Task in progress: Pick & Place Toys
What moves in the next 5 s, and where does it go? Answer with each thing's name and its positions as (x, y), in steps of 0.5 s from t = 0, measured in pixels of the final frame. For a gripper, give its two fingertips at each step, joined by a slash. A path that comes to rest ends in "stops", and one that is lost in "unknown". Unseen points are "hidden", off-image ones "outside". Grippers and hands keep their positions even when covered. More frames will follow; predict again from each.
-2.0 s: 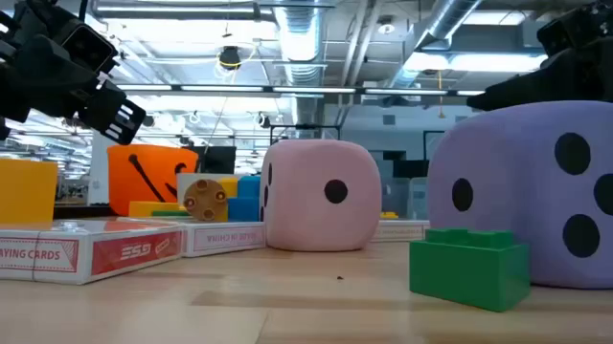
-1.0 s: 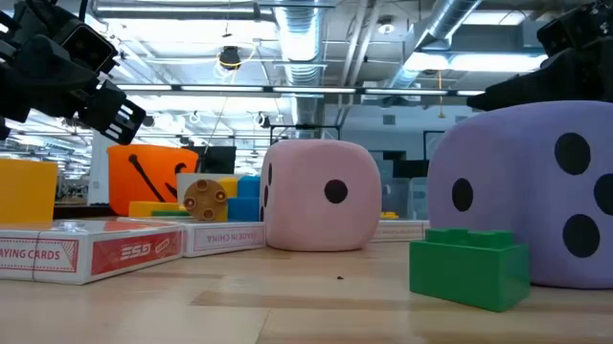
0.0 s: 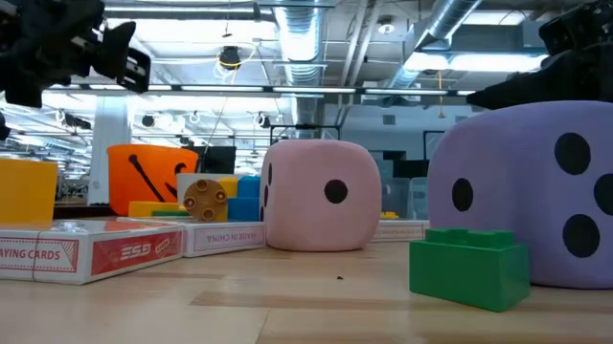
robot's left gripper: (135, 26)/(108, 9) (177, 30)/(167, 19) (190, 38)/(185, 26) (198, 52)/(193, 36) (207, 84)/(207, 72) (201, 59)/(202, 46) (224, 64)/(224, 49) (230, 69)/(231, 54) (230, 70)/(230, 55) (225, 58)/(226, 44) (224, 59)/(226, 45)
robot's right gripper: (483, 94)/(465, 100) (480, 67)/(464, 88) (475, 36)/(461, 81) (519, 25)/(481, 72) (525, 98)/(507, 127) (528, 109)/(500, 134) (611, 88)/(524, 135) (574, 102)/(506, 145) (564, 118)/(495, 162) (538, 181)/(505, 224) outside/(556, 182)

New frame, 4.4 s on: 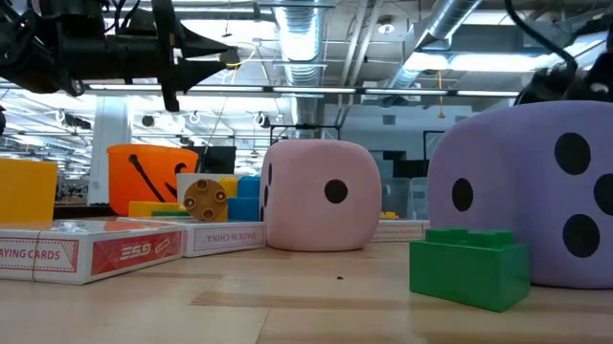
purple foam die: (538, 194) (540, 194) (541, 194) (543, 194) (545, 193) (544, 193) (544, 193) (543, 193) (542, 193) (476, 192) (410, 191)
pink foam die: (321, 195) (321, 195) (321, 195) (321, 195) (321, 195) (321, 195) (321, 195) (321, 195) (321, 195) (311, 195) (302, 195)
green toy brick: (469, 269) (469, 269) (469, 269) (467, 269) (460, 271) (453, 271) (453, 271) (452, 272) stops
robot's left gripper: (226, 62)/(227, 47) (223, 56)/(225, 42) (225, 64)/(227, 51) (226, 63)/(228, 50) (233, 58)/(235, 45) (237, 60)/(239, 48) stops
robot's right gripper: (512, 178)/(490, 221) outside/(548, 186) outside/(546, 183) outside/(544, 140) outside/(544, 171) outside/(530, 160) outside/(538, 154) outside/(552, 138) outside/(557, 174) (604, 203)/(533, 195) (462, 160)/(473, 171)

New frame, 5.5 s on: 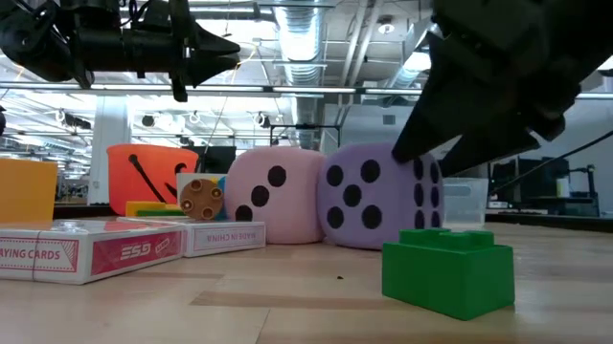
purple foam die: (380, 196) (361, 198) stops
robot's left gripper: (237, 60)/(240, 48) (237, 63)/(240, 51) (239, 60)/(241, 48) (239, 61)/(241, 47) (240, 80)/(243, 66) (240, 79)/(242, 66) (237, 72)/(241, 59) stops
robot's right gripper: (396, 157)/(437, 173) (425, 179)/(468, 174) (469, 164)/(475, 142) (518, 85)/(502, 73) (502, 53)/(483, 94) (459, 117)/(454, 132) (445, 102)/(432, 124) (454, 95)/(432, 125) (449, 115)/(430, 135) (423, 102)/(415, 132) (415, 140)/(417, 167)

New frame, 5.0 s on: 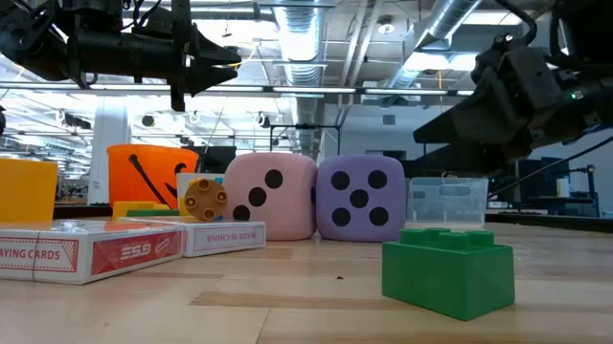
purple foam die: (361, 198) (361, 198) (361, 198) (353, 197) (347, 195) (336, 182) (373, 188) (353, 197) stops
pink foam die: (269, 196) (269, 196) (269, 196) (259, 196) (255, 195) (239, 190) (242, 195) stops
brown round toy brick: (205, 200) (205, 200) (205, 200) (200, 200) (202, 200) (194, 200) (170, 199) (196, 200) stops
blue toy brick: (220, 200) (220, 200) (220, 200) (210, 200) (205, 200) (191, 200) stops
robot's left gripper: (237, 72)/(241, 59) (237, 72)/(241, 59) (238, 72)/(241, 59) (238, 71)/(241, 58) (238, 71)/(241, 58) (238, 71)/(241, 58) (238, 71)/(241, 57) (241, 62)/(240, 50) (239, 60)/(240, 48) (238, 61)/(241, 50) (234, 52)/(238, 43)
robot's right gripper: (415, 140)/(417, 167) (397, 151)/(401, 167) (391, 160)/(394, 176) (375, 158)/(375, 176) (367, 168)/(371, 181) (357, 149)/(362, 164) (374, 72)/(377, 85) (397, 131)/(387, 141) (404, 135)/(387, 159) (398, 85)/(404, 126) (362, 85)/(386, 118)

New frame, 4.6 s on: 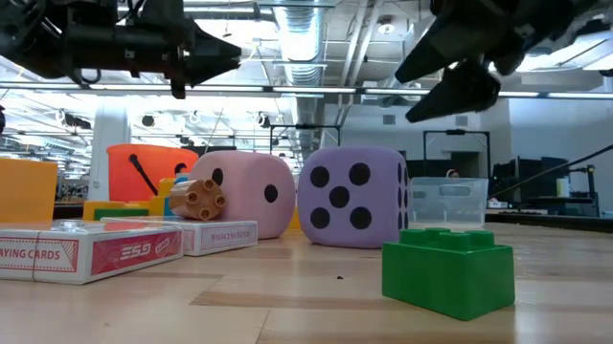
purple foam die: (353, 197) (353, 197) (353, 197) (353, 195) (353, 193) (337, 191) (337, 188) (331, 187) (309, 188) (287, 188) (294, 189)
pink foam die: (242, 195) (242, 195) (242, 195) (242, 195) (242, 195) (242, 195) (241, 195) (235, 195) (226, 194) (217, 194) (224, 192)
brown round toy brick: (196, 200) (196, 200) (196, 200) (196, 200) (196, 200) (196, 200) (196, 200) (194, 200) (191, 200) (188, 200) (182, 199)
blue toy brick: (186, 200) (186, 200) (186, 200) (186, 200) (186, 200) (186, 200) (186, 200) (182, 200) (176, 200) stops
robot's left gripper: (238, 63)/(241, 53) (234, 49)/(238, 41) (235, 52)/(239, 46) (235, 53)/(240, 48) (235, 53)/(240, 48) (236, 55)/(240, 50) (236, 55)/(240, 50) (236, 55)/(240, 50) (236, 55)/(240, 50) (256, 71)/(261, 67) (257, 112)/(259, 111)
robot's right gripper: (397, 82)/(408, 119) (355, 83)/(380, 116) (351, 76)/(375, 121) (360, 103)/(385, 142) (376, 135)/(397, 162) (342, 159)/(368, 182) (364, 193)/(390, 198) (352, 188)/(358, 190) (343, 96)/(343, 96) (395, 110)/(399, 109) (355, 108)/(359, 122)

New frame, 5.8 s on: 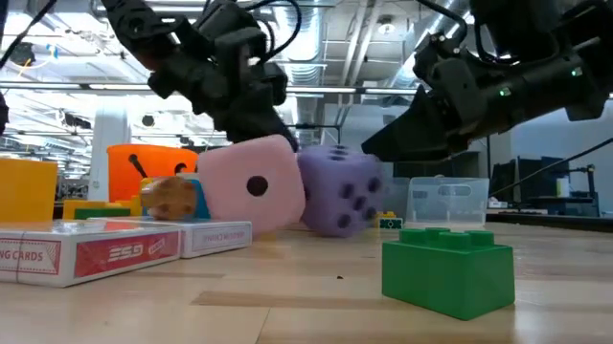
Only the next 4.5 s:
purple foam die: (339, 190) (355, 193) (350, 193) (359, 198) (359, 198) (359, 198) (358, 198) (353, 198) (354, 192) (355, 191)
pink foam die: (251, 186) (262, 195) stops
brown round toy brick: (170, 199) (127, 196) (140, 196) (198, 200) (185, 199) (181, 199) (188, 199) stops
robot's left gripper: (296, 151)/(296, 151) (288, 112)/(288, 112) (293, 159)/(293, 159) (321, 171)/(321, 171) (326, 163)/(326, 163) (327, 162)/(327, 162) (329, 157)/(329, 157) (318, 173)/(318, 173) (324, 166)/(324, 166) (324, 175)/(324, 175)
robot's right gripper: (364, 149)/(368, 158) (398, 181)/(403, 184) (406, 198)/(413, 191) (409, 184)/(416, 185) (400, 167)/(407, 173) (412, 160)/(412, 176) (396, 171)/(405, 182) (382, 177)/(394, 188) (365, 162)/(374, 179) (357, 152)/(367, 172)

